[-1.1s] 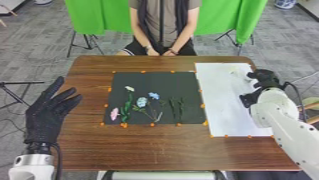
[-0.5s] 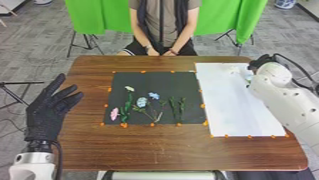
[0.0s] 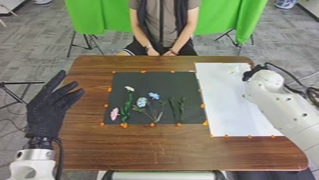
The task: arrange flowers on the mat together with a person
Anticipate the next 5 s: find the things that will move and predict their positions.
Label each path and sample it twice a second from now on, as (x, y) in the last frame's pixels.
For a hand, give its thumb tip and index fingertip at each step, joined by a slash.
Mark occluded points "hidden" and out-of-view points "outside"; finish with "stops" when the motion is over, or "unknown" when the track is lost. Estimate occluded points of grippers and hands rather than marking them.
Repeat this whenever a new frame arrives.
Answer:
green and white flower: (248, 77) hidden (228, 76) (198, 79) (179, 91) (176, 98) stops
left robot hand: (63, 71)/(77, 83) (66, 71)/(79, 82) (64, 74)/(77, 85) (65, 75)/(78, 87) (67, 75)/(79, 86) (68, 76)/(80, 87) (68, 77)/(81, 88) (70, 79)/(82, 90) (71, 81)/(83, 92) stops
right robot hand: (243, 79)/(247, 73) (243, 82)/(248, 75) (230, 77)/(231, 70) (195, 77)/(194, 72) (177, 89)/(176, 84) (174, 95)/(172, 90) (179, 83)/(179, 85) (191, 70)/(194, 81) (200, 77)/(199, 89) (207, 82)/(203, 95) (206, 81)/(202, 94)
human hand on the left: (159, 53)/(158, 57) (159, 53)/(158, 57) (159, 53)/(158, 57) (159, 53)/(158, 57) (159, 53)/(158, 57) (159, 53)/(158, 57) (159, 53)/(158, 57) (157, 51)/(156, 55) (152, 45)/(152, 49) (159, 44)/(160, 48) (211, 61)/(214, 66)

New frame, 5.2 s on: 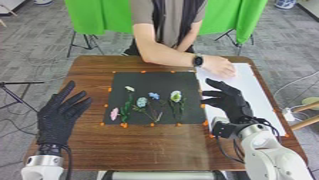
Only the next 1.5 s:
large white flower: (231, 71) (192, 105) stops
human hand on the left: (232, 67)/(236, 73) (193, 99)/(196, 107) (173, 76)/(174, 82) (154, 54)/(152, 57)

